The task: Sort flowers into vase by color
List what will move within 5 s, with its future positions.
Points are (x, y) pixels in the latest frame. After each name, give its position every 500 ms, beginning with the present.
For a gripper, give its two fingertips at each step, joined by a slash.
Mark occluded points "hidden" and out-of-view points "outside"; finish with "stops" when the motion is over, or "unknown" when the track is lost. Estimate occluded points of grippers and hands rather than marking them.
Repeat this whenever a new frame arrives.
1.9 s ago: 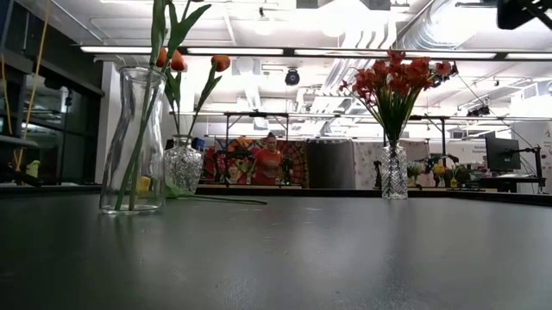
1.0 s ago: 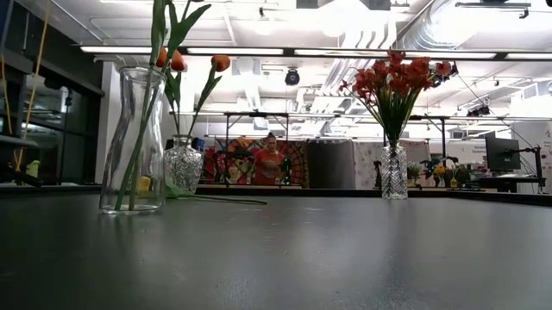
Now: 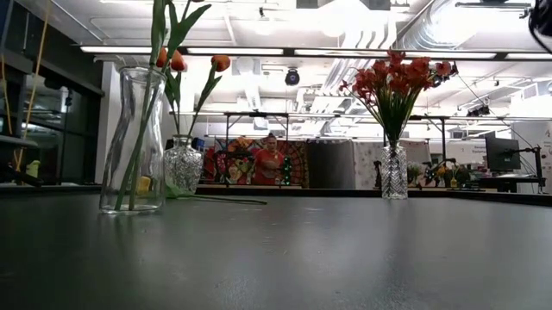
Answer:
yellow tulip: (191, 193) (191, 193) (191, 193) (191, 193) (191, 193) (191, 193) (191, 193) (193, 165) (194, 124) hidden hidden
right gripper: outside outside outside (249, 39)/(257, 62) (218, 104)/(233, 119) (188, 170)/(210, 176) (199, 197)/(214, 197) (212, 167)/(217, 168) (229, 121)/(235, 123) outside outside

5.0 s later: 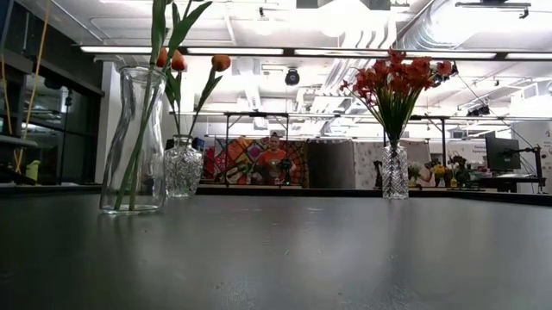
yellow tulip: hidden hidden hidden hidden hidden (140, 9) (135, 17) (142, 25) (148, 33) (154, 44) (158, 68)

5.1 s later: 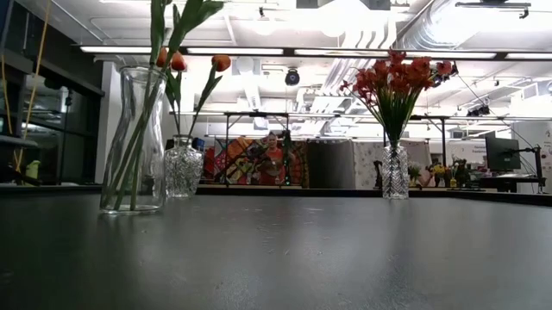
left gripper: outside outside (127, 1)/(108, 50) (132, 18)/(111, 67) (135, 33)/(113, 77) (135, 35)/(113, 78) (135, 35)/(113, 78) (133, 48)/(119, 72) (131, 61)/(127, 65) stops
right gripper: outside outside outside outside (431, 11)/(440, 64) (425, 77)/(438, 105) (439, 139)/(444, 146) (442, 151)/(446, 154) (442, 151)/(446, 154) (442, 151)/(446, 154) (442, 146)/(445, 149)

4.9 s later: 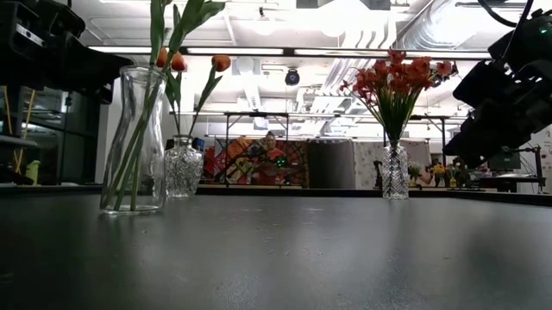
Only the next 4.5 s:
right gripper: (442, 151)/(446, 154) (438, 125)/(442, 129) (434, 100)/(437, 104) (431, 79)/(434, 84) stops

